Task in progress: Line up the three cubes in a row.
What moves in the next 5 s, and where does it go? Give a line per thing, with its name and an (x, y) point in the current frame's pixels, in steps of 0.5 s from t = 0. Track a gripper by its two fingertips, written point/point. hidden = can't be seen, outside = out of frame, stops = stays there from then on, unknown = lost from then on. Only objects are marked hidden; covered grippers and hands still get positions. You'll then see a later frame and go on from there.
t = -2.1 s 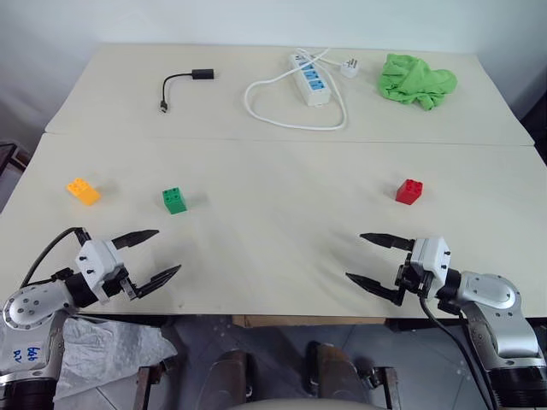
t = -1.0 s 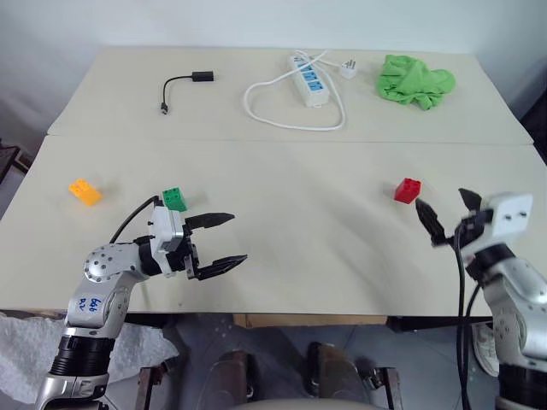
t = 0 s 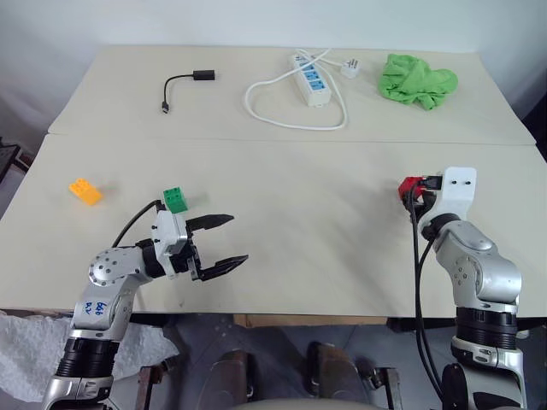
red toy block: (411, 189) (383, 196) (356, 207) (329, 219) (334, 220) (340, 221) (339, 221) (340, 221) (342, 222) stops
green toy block: (175, 201) (174, 201) (173, 201) (172, 202) (178, 200) (185, 197) (188, 198) (192, 195) (219, 194) (266, 209) (295, 214)
yellow toy block: (85, 191) (83, 192) (82, 193) (80, 194) (89, 190) (97, 185) (96, 186) (97, 185) (101, 182) (105, 181) (106, 180)
left gripper: (234, 217)/(249, 255) (202, 225)/(221, 259) (161, 231)/(189, 260) (121, 237)/(156, 261) (117, 231)/(159, 236) (152, 213)/(196, 205) (176, 204)/(214, 199) (184, 197)/(206, 192) (209, 192)/(225, 201) (260, 200)/(267, 218) (291, 204)/(293, 222)
right gripper: (422, 186)/(403, 195) (399, 189)/(386, 207) (378, 194)/(371, 224) (357, 200)/(356, 241) (354, 207)/(352, 250) (350, 206)/(345, 250) (349, 211)/(343, 254) (350, 214)/(343, 257) (357, 221)/(351, 262) (390, 235)/(378, 275) (401, 246)/(384, 285)

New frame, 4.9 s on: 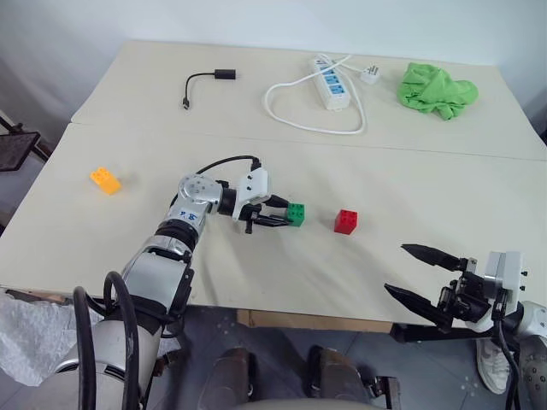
yellow toy block: (105, 180) (102, 182) (92, 186) (94, 186) (97, 185) (95, 186) (98, 184) (114, 177) (165, 165) (198, 187) (230, 208)
left gripper: (291, 204)/(293, 222) (266, 199)/(271, 222) (210, 187)/(222, 223) (86, 217)/(126, 232) (30, 248)/(76, 238) (72, 205)/(111, 192) (85, 188)/(113, 177) (105, 180)/(124, 173) (153, 164)/(173, 170) (190, 181)/(202, 194) (226, 197)/(231, 219)
right gripper: (401, 245)/(385, 284) (393, 241)/(377, 280) (374, 229)/(362, 269) (344, 212)/(337, 255) (330, 209)/(325, 254) (328, 215)/(323, 259) (325, 218)/(320, 262) (327, 221)/(320, 265) (339, 227)/(329, 271) (358, 231)/(346, 273) (377, 235)/(364, 276)

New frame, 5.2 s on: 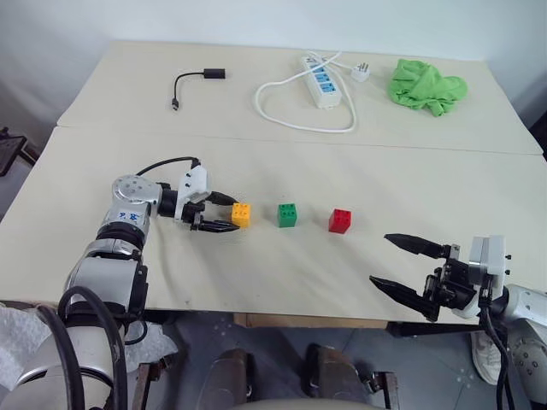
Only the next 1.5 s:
left gripper: (238, 202)/(240, 227) (239, 198)/(242, 229) (226, 193)/(231, 224) (193, 191)/(199, 226)
right gripper: (384, 236)/(369, 277) (381, 232)/(368, 274) (383, 231)/(370, 274) (400, 234)/(389, 275)

